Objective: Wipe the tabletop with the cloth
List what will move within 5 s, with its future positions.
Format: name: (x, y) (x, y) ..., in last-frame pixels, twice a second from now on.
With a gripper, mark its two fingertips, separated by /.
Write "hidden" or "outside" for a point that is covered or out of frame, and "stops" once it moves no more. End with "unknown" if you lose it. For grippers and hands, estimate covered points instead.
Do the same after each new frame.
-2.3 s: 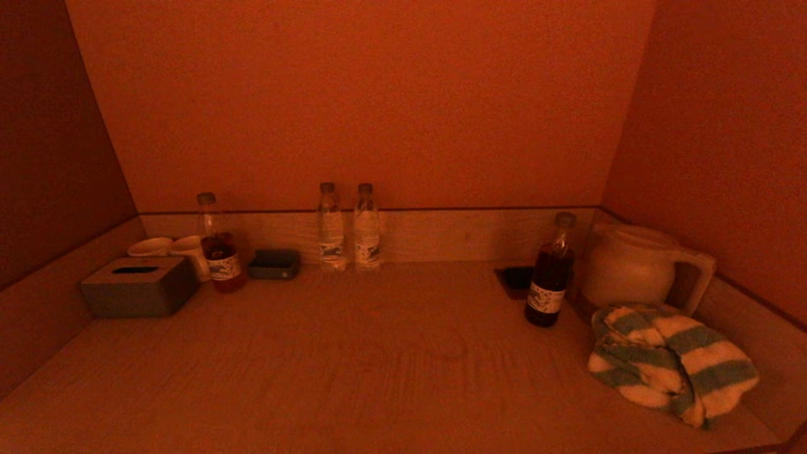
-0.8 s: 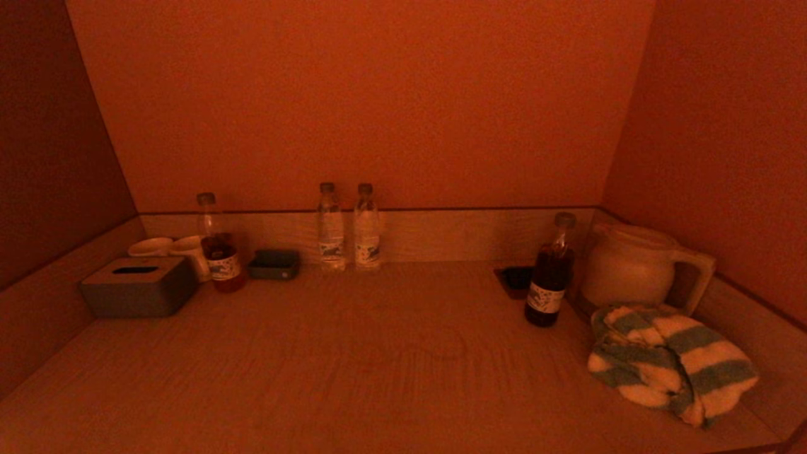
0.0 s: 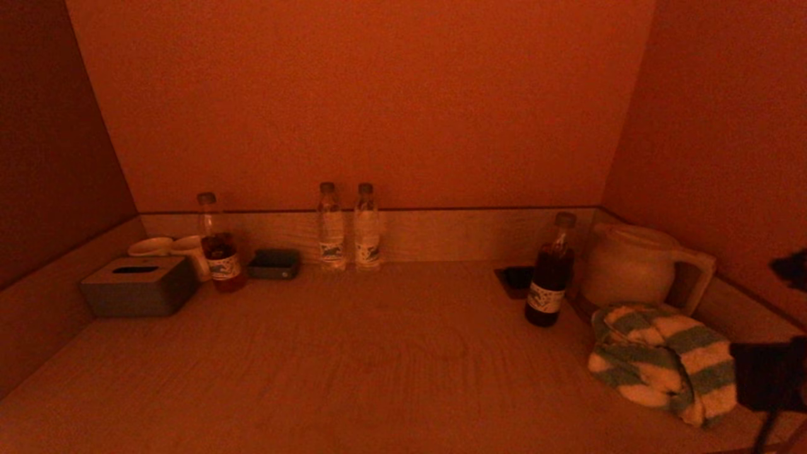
green and white striped cloth: (671, 361) (672, 361) (676, 364) (678, 366) (678, 366) (678, 366) (673, 364) (663, 351) (649, 326) (632, 289) (604, 269)
robot's right gripper: (725, 340)/(726, 340) (637, 345)/(638, 345) (613, 356)/(653, 354) (608, 344)/(671, 342) (612, 329)/(689, 328) (623, 338)/(701, 342) (622, 348)/(677, 353) (632, 355)/(640, 356) (629, 337)/(637, 338) (621, 262)/(631, 263) (597, 245)/(607, 246)

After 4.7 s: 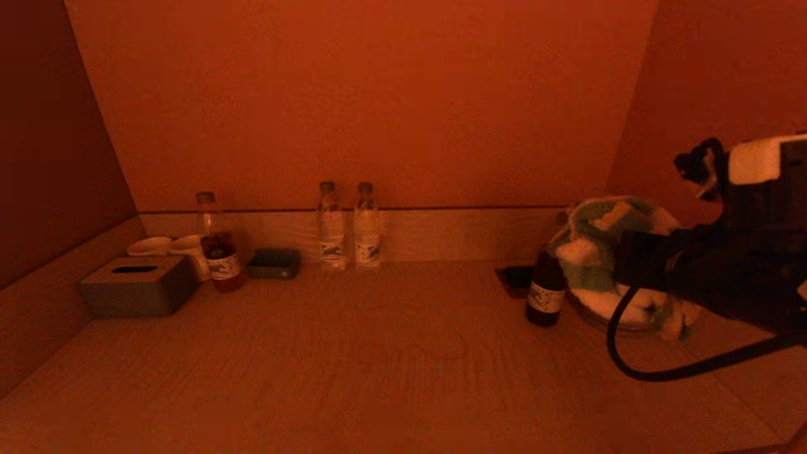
green and white striped cloth: (622, 266) (589, 272) (557, 284) (529, 281) (514, 285) (509, 289) (504, 287) (499, 288) (493, 294) (491, 300) (489, 306)
robot's right gripper: (618, 246)/(627, 248) (579, 255)/(588, 256) (551, 267)/(559, 267) (521, 263)/(529, 264) (507, 268)/(515, 268) (501, 274)/(508, 274) (497, 270)/(504, 270) (493, 271)/(499, 271) (486, 278)/(492, 278) (485, 284)/(491, 284) (484, 292)/(490, 292)

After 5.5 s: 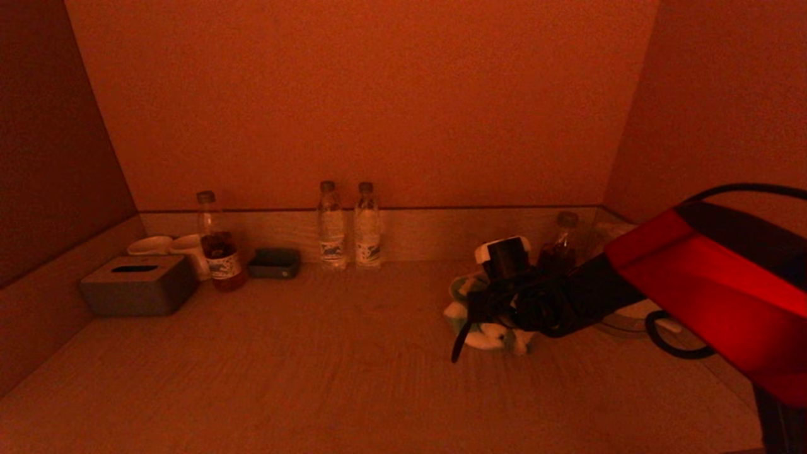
green and white striped cloth: (488, 313) (487, 315) (481, 319) (473, 324) (451, 332) (428, 338) (405, 345) (385, 339) (377, 335) (394, 330) (421, 324)
robot's right gripper: (483, 301)/(488, 301) (479, 308)/(485, 308) (469, 318)/(474, 318) (458, 328)/(463, 328) (431, 341)/(437, 340) (404, 355)/(410, 353) (387, 359)/(393, 357) (368, 352)/(374, 350) (363, 355)/(368, 353) (391, 339)/(397, 338) (424, 336)/(429, 335)

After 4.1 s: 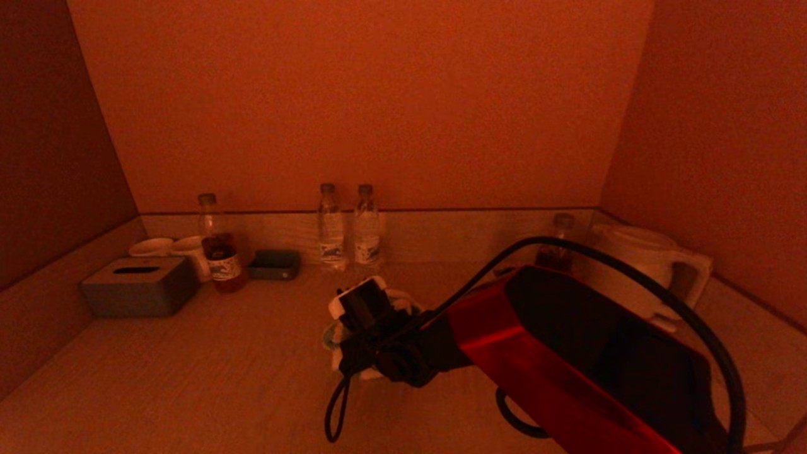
green and white striped cloth: (375, 334) (402, 328) (428, 324) (446, 332) (465, 340) (463, 347) (431, 352) (391, 351) (370, 344) (350, 336) (345, 335)
robot's right gripper: (366, 352)/(372, 350) (396, 339)/(401, 338) (427, 335)/(432, 334) (441, 334)/(446, 333) (466, 353)/(471, 352) (459, 365)/(465, 364) (403, 383)/(408, 380) (373, 381)/(379, 378) (352, 368)/(358, 366) (338, 360)/(343, 356) (335, 364)/(340, 361)

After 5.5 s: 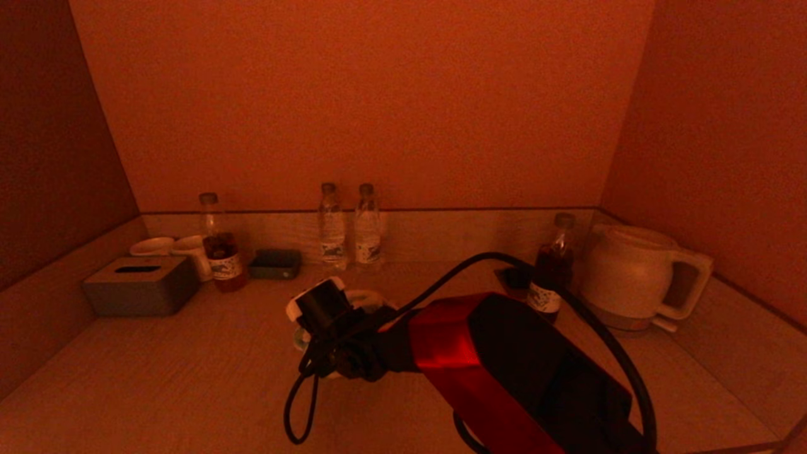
green and white striped cloth: (347, 332) (370, 323) (387, 318) (411, 312) (442, 309) (458, 310) (462, 301) (457, 296) (430, 301) (380, 320) (333, 342)
robot's right gripper: (348, 354)/(353, 351) (377, 345)/(382, 342) (393, 336)/(398, 333) (410, 323)/(415, 321) (435, 316)/(440, 315) (453, 321)/(458, 320) (455, 302)/(460, 301) (444, 294)/(449, 294) (415, 303)/(420, 302) (374, 319)/(379, 317) (328, 345)/(333, 342)

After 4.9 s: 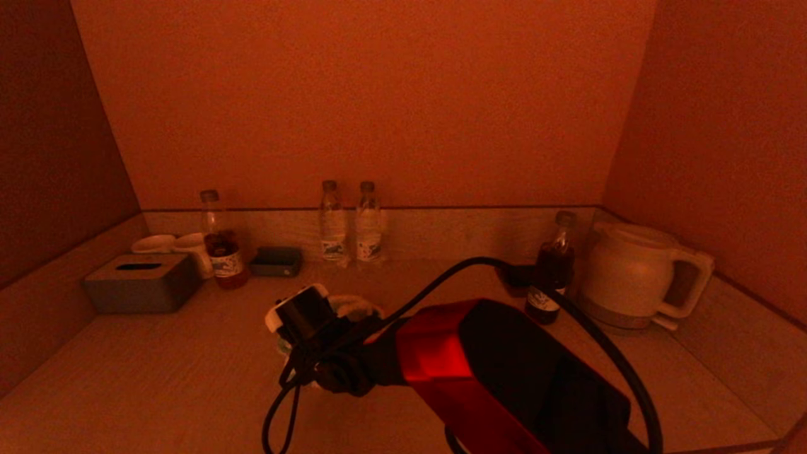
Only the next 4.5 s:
green and white striped cloth: (334, 339) (330, 357) (361, 370) (429, 365) (497, 360) (540, 373) (597, 380) (655, 342) (725, 311) (775, 261)
robot's right gripper: (329, 344)/(334, 341) (317, 374)/(323, 371) (361, 378)/(367, 375) (448, 349)/(454, 348) (496, 348)/(502, 346) (519, 356)/(527, 355) (582, 368)/(591, 367) (670, 321)/(682, 322) (752, 300)/(766, 301) outside

